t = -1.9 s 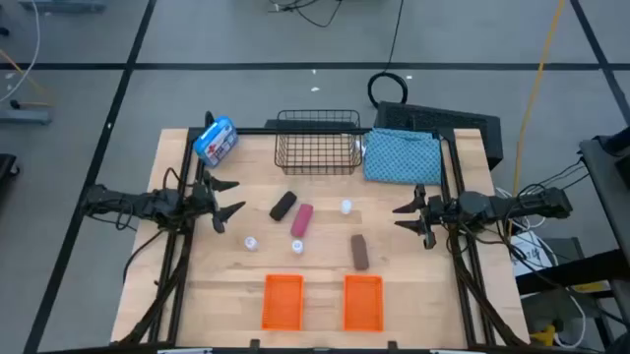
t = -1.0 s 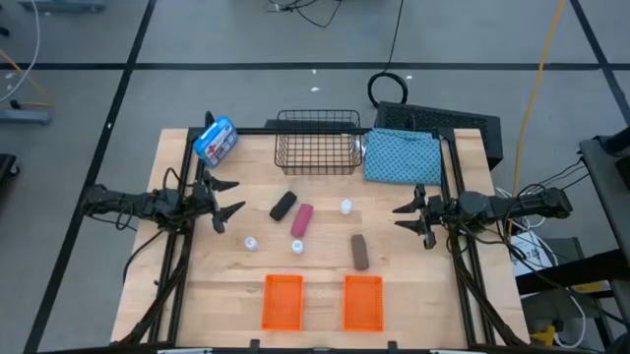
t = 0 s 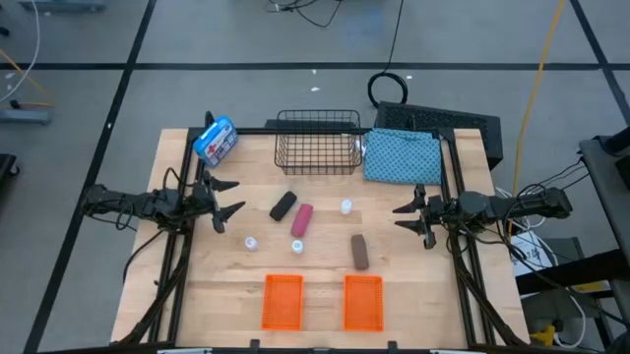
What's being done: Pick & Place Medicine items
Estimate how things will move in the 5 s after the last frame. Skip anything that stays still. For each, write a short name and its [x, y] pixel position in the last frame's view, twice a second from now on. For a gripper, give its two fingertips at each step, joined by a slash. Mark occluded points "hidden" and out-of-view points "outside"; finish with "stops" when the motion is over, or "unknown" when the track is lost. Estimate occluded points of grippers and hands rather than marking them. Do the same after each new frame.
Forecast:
robot's left gripper: [241, 184]/[246, 203] [241, 184]/[246, 203] [241, 184]/[246, 203] [241, 184]/[246, 203] [241, 184]/[246, 203] [241, 184]/[246, 203] [241, 184]/[246, 203] [241, 184]/[246, 203] [242, 186]/[242, 199] [248, 210]/[245, 226] [241, 215]/[241, 234]

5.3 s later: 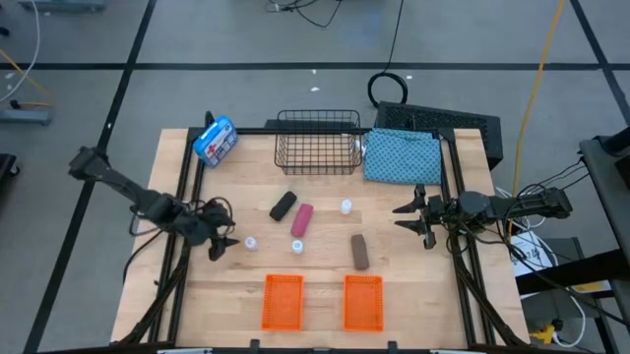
robot's left gripper: [237, 225]/[241, 242] [236, 240]/[240, 255] [243, 237]/[245, 254] [248, 236]/[250, 254] [250, 240]/[252, 254] [251, 242]/[252, 252] [252, 237]/[254, 251] [254, 238]/[256, 249] [254, 236]/[256, 249] [254, 236]/[257, 250] [258, 239]/[260, 247]

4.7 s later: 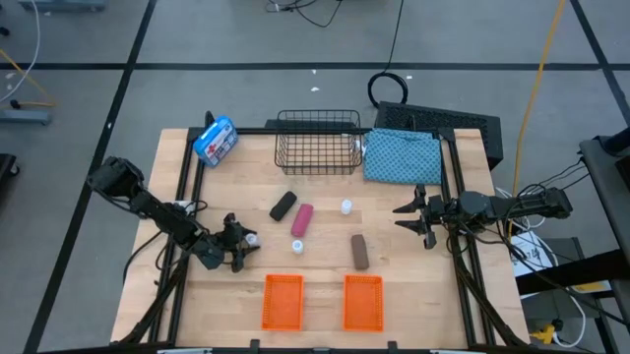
small white medicine bottle: [252, 239] [259, 238] [285, 230] [310, 234] [335, 238] [339, 238] [338, 238] [337, 238] [336, 237] [335, 235] [333, 233]
robot's left gripper: [254, 237]/[257, 249] [267, 237]/[269, 246] [294, 226]/[295, 236] [320, 227]/[320, 237] [348, 236]/[347, 246] [346, 235]/[345, 245] [342, 234]/[342, 246] [342, 234]/[342, 247] [341, 235]/[341, 246] [333, 231]/[333, 241] [333, 228]/[333, 237]
robot's right gripper: [394, 223]/[393, 214] [394, 222]/[393, 214] [394, 222]/[393, 214] [396, 219]/[395, 211] [409, 209]/[406, 200] [361, 220]/[359, 203] [332, 241]/[331, 223] [333, 244]/[332, 227] [336, 244]/[335, 229] [336, 239]/[339, 226] [328, 236]/[332, 226]

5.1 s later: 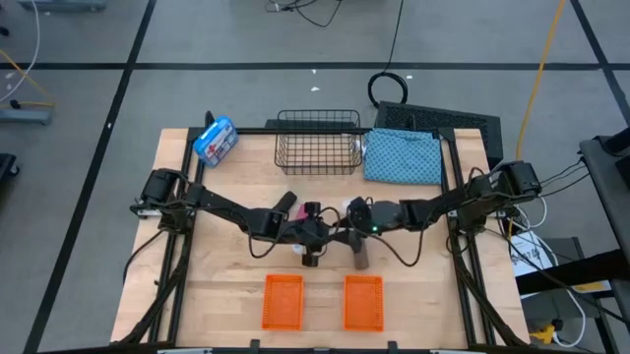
small white medicine bottle: [333, 232] [335, 231] [336, 230] [333, 230] hidden hidden hidden hidden hidden hidden [320, 251]
robot's left gripper: [333, 227]/[333, 237] [335, 221]/[335, 231] [336, 220]/[336, 230] [330, 218]/[330, 227] [326, 232]/[326, 242] [323, 245]/[322, 254] [329, 242]/[328, 252] [327, 249]/[326, 259] [327, 248]/[326, 259] [330, 240]/[327, 259] [325, 228]/[320, 249]
robot's right gripper: [328, 236]/[331, 225] [328, 239]/[333, 226] [324, 233]/[330, 222] [318, 231]/[326, 223] [322, 239]/[326, 227] [325, 231]/[325, 213] [327, 222]/[327, 201] [327, 220]/[327, 199] [327, 220]/[327, 198] [330, 217]/[329, 195] [334, 218]/[333, 195]

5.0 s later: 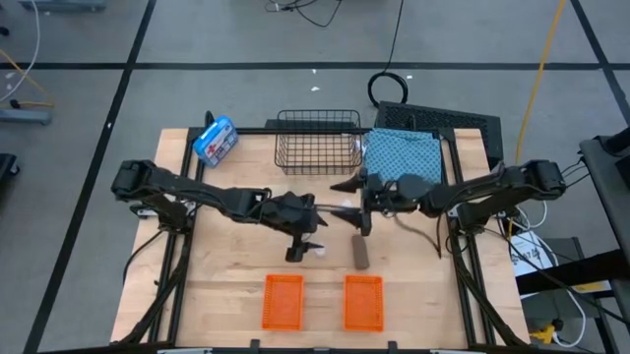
small white medicine bottle: [320, 251] [320, 251] [320, 251] hidden hidden hidden hidden hidden hidden [349, 275] [353, 291]
robot's left gripper: [325, 228]/[320, 249] [318, 219]/[316, 241] [279, 196]/[278, 219] [245, 180]/[247, 200] [250, 186]/[253, 205] stops
robot's right gripper: [334, 218]/[333, 195] [331, 233]/[329, 207] [334, 244]/[330, 218] [320, 253]/[320, 227] [312, 260]/[313, 236] [316, 256]/[318, 234] [317, 254]/[319, 237] [317, 253]/[318, 239] [317, 254]/[317, 246] [327, 262]/[326, 253] [356, 300]/[353, 290]

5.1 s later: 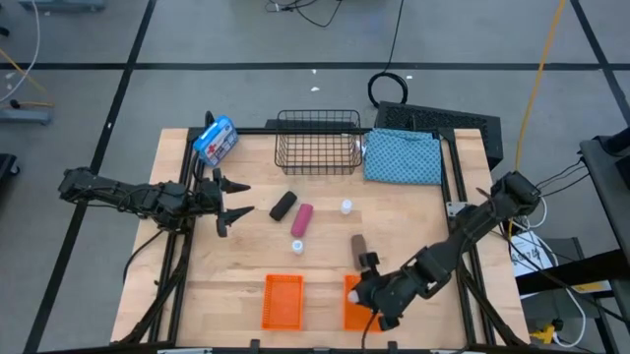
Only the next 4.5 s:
robot's right gripper: [357, 302]/[354, 292] [358, 308]/[355, 299] [358, 312]/[354, 304] [358, 315]/[354, 306] [359, 316]/[354, 304] [360, 315]/[355, 302] [359, 309]/[354, 295] [343, 266]/[342, 252] [336, 243]/[338, 231] [334, 227]/[335, 216]

